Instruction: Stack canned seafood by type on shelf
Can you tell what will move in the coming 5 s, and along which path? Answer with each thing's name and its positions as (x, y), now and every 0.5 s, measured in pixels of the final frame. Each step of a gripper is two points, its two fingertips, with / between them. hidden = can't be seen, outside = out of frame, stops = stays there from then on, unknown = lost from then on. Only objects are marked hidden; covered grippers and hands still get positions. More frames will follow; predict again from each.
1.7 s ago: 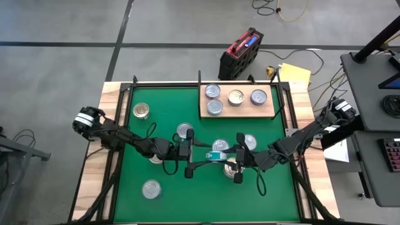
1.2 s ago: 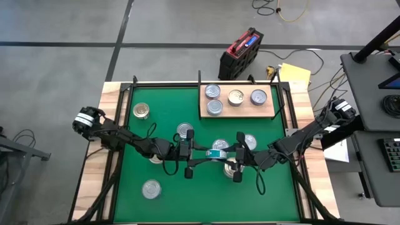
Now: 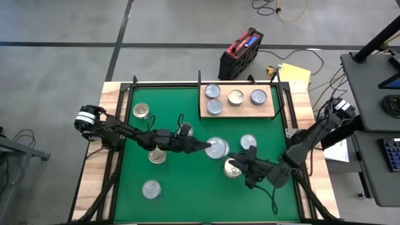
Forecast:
teal-labelled silver can: (216, 148) (216, 148) (217, 146) (218, 142) (228, 130) (238, 124) (247, 120) (252, 116) (254, 114) (256, 113) (258, 111)
robot's left gripper: (211, 145)/(211, 145) (212, 144)/(211, 144) (213, 145)/(212, 145) (213, 143)/(213, 145) (211, 137)/(208, 145) (194, 119)/(197, 131) (194, 119)/(197, 131) (190, 113)/(195, 124) (189, 120)/(192, 132) (177, 122)/(179, 135) (176, 121)/(178, 135)
robot's right gripper: (229, 161)/(228, 155) (225, 155)/(224, 152) (222, 152)/(221, 149) (221, 148)/(220, 146) (230, 138)/(231, 134) (240, 128)/(241, 123) (249, 125)/(251, 120) (253, 121)/(254, 116) (259, 119)/(260, 115) stops

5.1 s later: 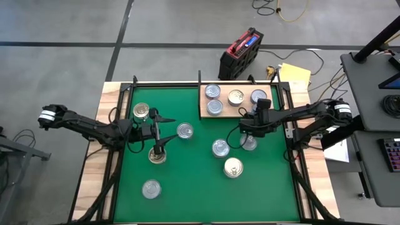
robot's right gripper: (258, 116)/(259, 111) (258, 114)/(258, 110) (258, 115)/(259, 110) (257, 120)/(260, 111) (259, 116)/(262, 109) (257, 117)/(260, 111) (247, 113)/(248, 111) (258, 116)/(258, 116) (260, 114)/(260, 114) (248, 113)/(248, 113) (254, 116)/(254, 116)

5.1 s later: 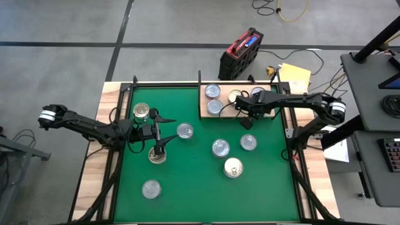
robot's left gripper: (177, 122)/(178, 135) (177, 122)/(178, 135) (177, 122)/(178, 135) (180, 123)/(182, 136) (190, 135)/(192, 145) (181, 133)/(186, 142) (180, 131)/(185, 141) (185, 132)/(186, 135) (184, 132)/(184, 132) (185, 134)/(185, 134) (186, 141)/(186, 141)
robot's right gripper: (255, 116)/(255, 116) (259, 115)/(259, 115) (255, 117)/(255, 117) (229, 133)/(229, 133) (228, 145)/(228, 145) (229, 145)/(229, 145) (231, 143)/(231, 143) (231, 141)/(231, 141) stops

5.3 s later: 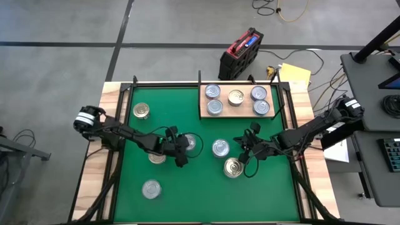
teal-labelled silver can: (188, 142) (189, 149) (188, 149) (188, 149) stops
robot's left gripper: (186, 146)/(186, 146) (187, 152)/(187, 152) (188, 152)/(188, 152) (183, 154)/(183, 154) (182, 154)/(182, 154) stops
robot's right gripper: (233, 139)/(233, 139) (233, 139)/(233, 139) (233, 139)/(233, 139) (233, 139)/(233, 139) (230, 139)/(230, 139) (226, 140)/(226, 140) (222, 138)/(222, 138) (214, 137)/(215, 135) (202, 141)/(204, 135) (197, 144)/(202, 135) (193, 148)/(200, 138)

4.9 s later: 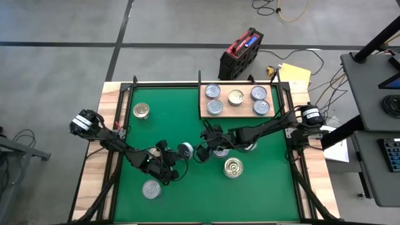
teal-labelled silver can: (185, 151) (184, 150) (185, 150) (185, 149) (185, 149) (186, 149) (186, 150) (184, 150) (182, 151) (181, 150) (185, 142)
robot's right gripper: (194, 147)/(200, 138) (191, 150)/(198, 140) (188, 153)/(194, 144) (186, 153)/(192, 143) (186, 153)/(192, 144) (186, 154)/(192, 145) (186, 153)/(192, 146) (186, 154)/(192, 146) (186, 155)/(190, 144) (182, 157)/(184, 147) (185, 151)/(186, 146)

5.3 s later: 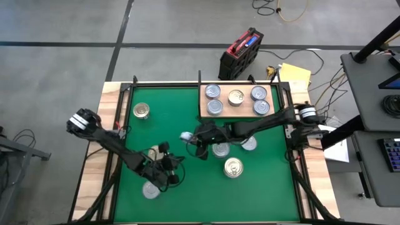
teal-labelled silver can: (188, 137) (203, 131) (219, 125) (215, 133) (209, 137) (209, 137) (209, 137) (209, 139) (209, 140) (204, 138) (196, 137)
robot's left gripper: (185, 158)/(185, 158) (181, 144)/(181, 144) (183, 143)/(183, 143) (190, 151)/(190, 151) (192, 135)/(193, 137) (196, 133)/(199, 143) (200, 129)/(201, 138) (211, 134)/(210, 143) (210, 137)/(210, 141) (204, 136)/(204, 138) (197, 136)/(197, 136)
robot's right gripper: (191, 142)/(193, 137) (213, 130)/(215, 126) (223, 126)/(224, 124) (220, 136)/(220, 132) (215, 140)/(214, 135) (215, 140)/(214, 136) (214, 141)/(214, 136) (214, 142)/(214, 137) (214, 142)/(214, 136) (219, 147)/(217, 133) (213, 152)/(213, 142)

